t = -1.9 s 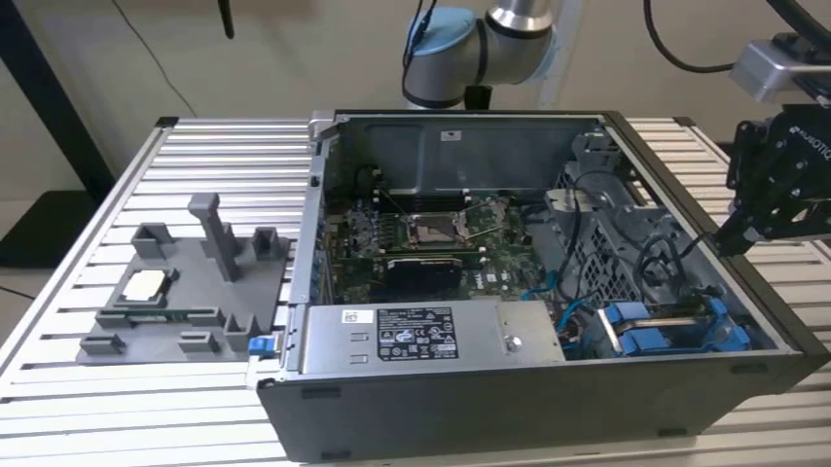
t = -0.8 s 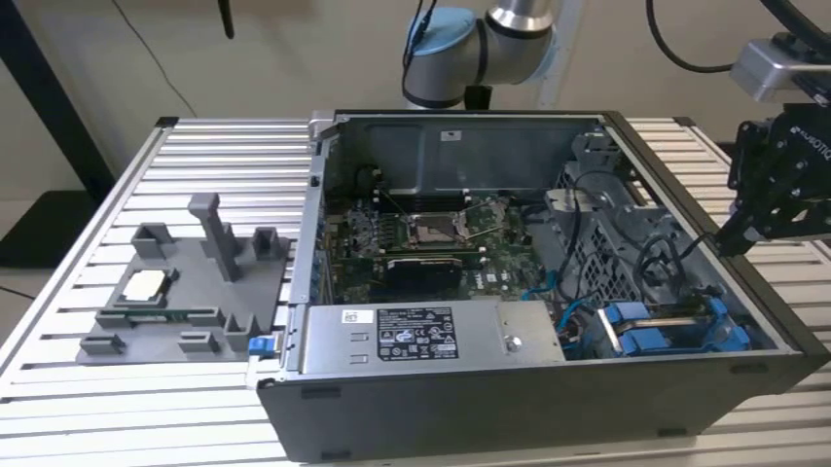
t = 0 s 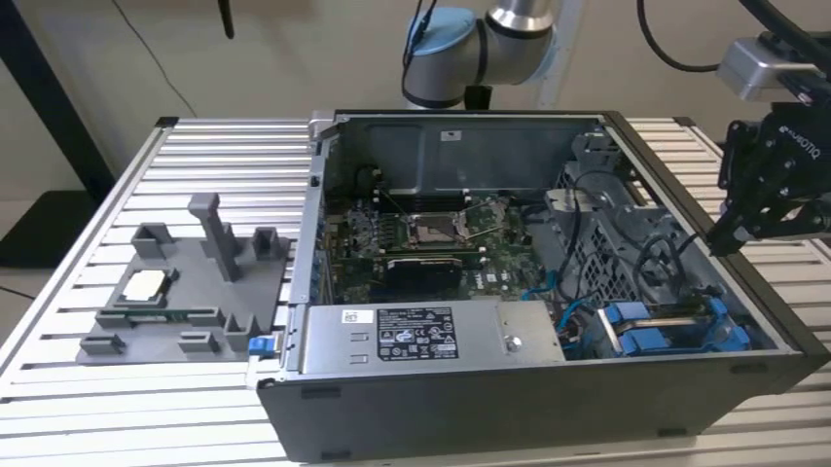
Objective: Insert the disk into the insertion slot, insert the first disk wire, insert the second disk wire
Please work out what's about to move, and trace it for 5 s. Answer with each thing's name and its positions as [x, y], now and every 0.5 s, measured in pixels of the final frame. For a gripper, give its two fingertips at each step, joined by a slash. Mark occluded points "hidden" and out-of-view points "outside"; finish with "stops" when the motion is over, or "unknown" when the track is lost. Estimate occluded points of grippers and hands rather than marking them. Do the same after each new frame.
black disk cable: [661, 257] [657, 256] [654, 255] [650, 255] [647, 254] [644, 253] [642, 253] [640, 252] stops
gripper: [721, 243]/[724, 248] [712, 241]/[715, 247] [700, 241]/[703, 246] [690, 241]/[693, 246] [682, 241]/[685, 246] [676, 240]/[679, 245] [672, 240]/[674, 246] [671, 240]/[674, 246] [670, 241]/[673, 246] [669, 244]/[671, 249] [667, 251]/[670, 256]

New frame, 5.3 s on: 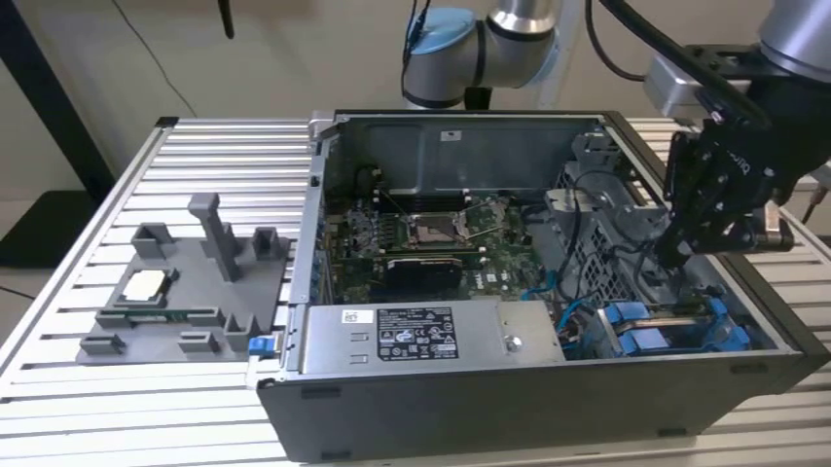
gripper: [667, 255]/[670, 260] [668, 263]/[671, 269] [669, 274]/[672, 280] [668, 285]/[671, 290] [670, 289]/[673, 294] [671, 291]/[674, 297] [673, 293]/[676, 299] [673, 294]/[677, 300] stops

